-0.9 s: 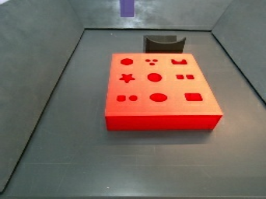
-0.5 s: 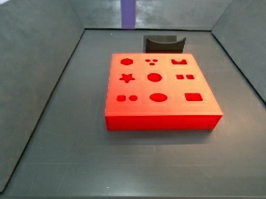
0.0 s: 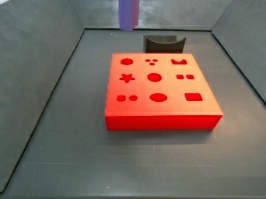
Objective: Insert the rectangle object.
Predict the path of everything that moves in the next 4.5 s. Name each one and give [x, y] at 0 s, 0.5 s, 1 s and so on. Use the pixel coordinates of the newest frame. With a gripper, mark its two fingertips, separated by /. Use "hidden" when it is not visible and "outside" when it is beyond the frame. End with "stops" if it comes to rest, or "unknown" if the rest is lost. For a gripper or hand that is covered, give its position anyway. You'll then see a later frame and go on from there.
purple rectangular peg: [128, 8] [142, 23] [154, 38] [160, 55] [174, 59] [190, 67] [197, 65] [202, 74] [204, 75] [200, 76]
gripper: outside [152, 6]/[131, 2] [163, 33]/[146, 26] [166, 53]/[155, 44] [179, 59]/[172, 48] [194, 67]/[187, 56] [203, 64]/[197, 54] [207, 74]/[202, 63] [210, 75]/[204, 64] [203, 77]/[197, 65]

